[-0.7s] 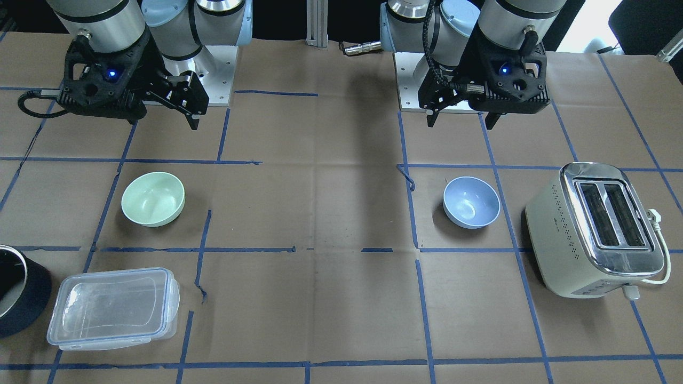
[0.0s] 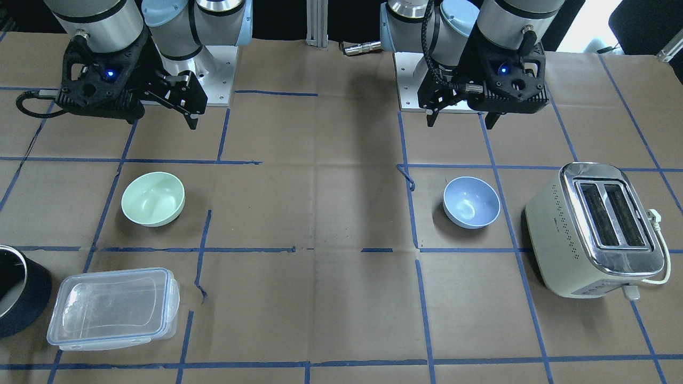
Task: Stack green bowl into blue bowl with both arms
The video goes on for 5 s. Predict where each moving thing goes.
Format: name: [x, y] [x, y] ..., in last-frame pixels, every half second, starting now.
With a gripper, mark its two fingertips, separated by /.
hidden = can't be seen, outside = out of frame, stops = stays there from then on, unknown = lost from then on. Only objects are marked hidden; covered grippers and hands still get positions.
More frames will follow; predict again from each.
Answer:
green bowl: [153, 198] [153, 198] [153, 198] [153, 198] [153, 198] [153, 198] [153, 198] [153, 198] [153, 198] [146, 198] [138, 198]
blue bowl: [472, 203] [472, 203] [472, 203] [472, 203] [472, 203] [472, 203] [471, 207] [470, 211] [445, 227] [398, 232] [351, 238]
robot's left gripper: [485, 125]/[432, 123] [485, 125]/[432, 123] [488, 127]/[435, 125] [481, 155]/[436, 156] [462, 186]/[424, 187] [456, 199]/[424, 199] [447, 205]/[438, 204] [442, 206]/[440, 206] [415, 220]/[413, 220] [341, 243]/[339, 243] [294, 237]/[292, 236]
robot's right gripper: [193, 125]/[137, 120] [193, 124]/[138, 119] [194, 123]/[139, 118] [152, 118]/[100, 115] [95, 117]/[45, 118] [94, 133]/[47, 134] [117, 161]/[74, 160] [133, 186]/[93, 185] [147, 192]/[108, 192] [143, 195]/[118, 195] [126, 199]/[122, 199]

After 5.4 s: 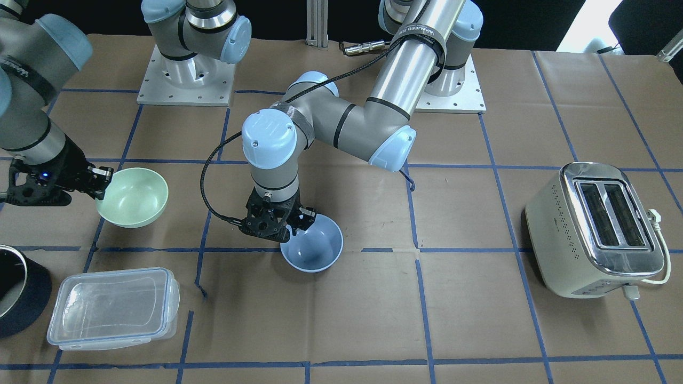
green bowl: [132, 197] [126, 184] [119, 170] [215, 191] [285, 209] [318, 220] [320, 230] [313, 239] stops
robot's left gripper: [293, 231]/[277, 228] [319, 217]/[276, 208] [403, 159]/[355, 151] [459, 139]/[408, 132] [465, 142]/[414, 135] stops
robot's right gripper: [103, 196]/[102, 196] [64, 161]/[61, 161] [74, 161]/[71, 161] [176, 191]/[174, 191] [277, 195]/[275, 195] [294, 209]/[293, 209] [284, 225]/[282, 224] [283, 227]/[281, 226] [292, 228]/[267, 224] [259, 193]/[209, 187] [208, 139]/[155, 136]

